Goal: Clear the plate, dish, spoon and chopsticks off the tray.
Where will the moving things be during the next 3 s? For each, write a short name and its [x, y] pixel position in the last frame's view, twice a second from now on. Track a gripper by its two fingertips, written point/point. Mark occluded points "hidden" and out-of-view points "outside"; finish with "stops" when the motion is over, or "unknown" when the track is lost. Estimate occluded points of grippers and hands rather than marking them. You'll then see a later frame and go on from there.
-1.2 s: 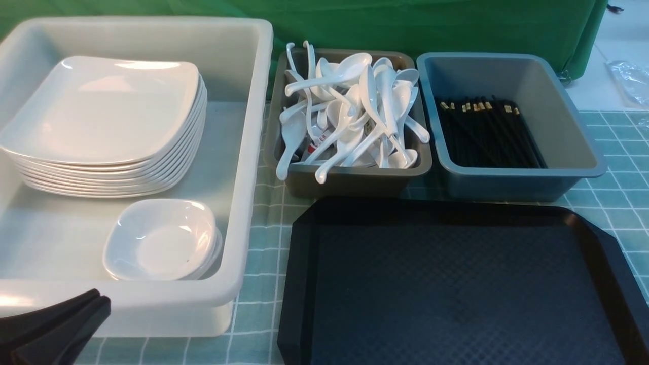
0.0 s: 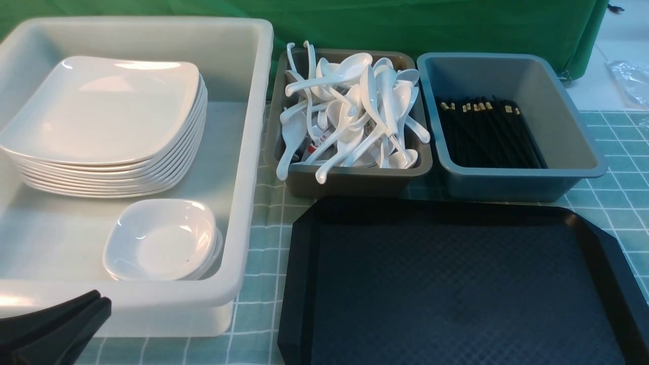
robot's left gripper: [100, 305]/[102, 306] [100, 305]/[102, 306] [8, 297]/[10, 297] [7, 337]/[9, 336] stops

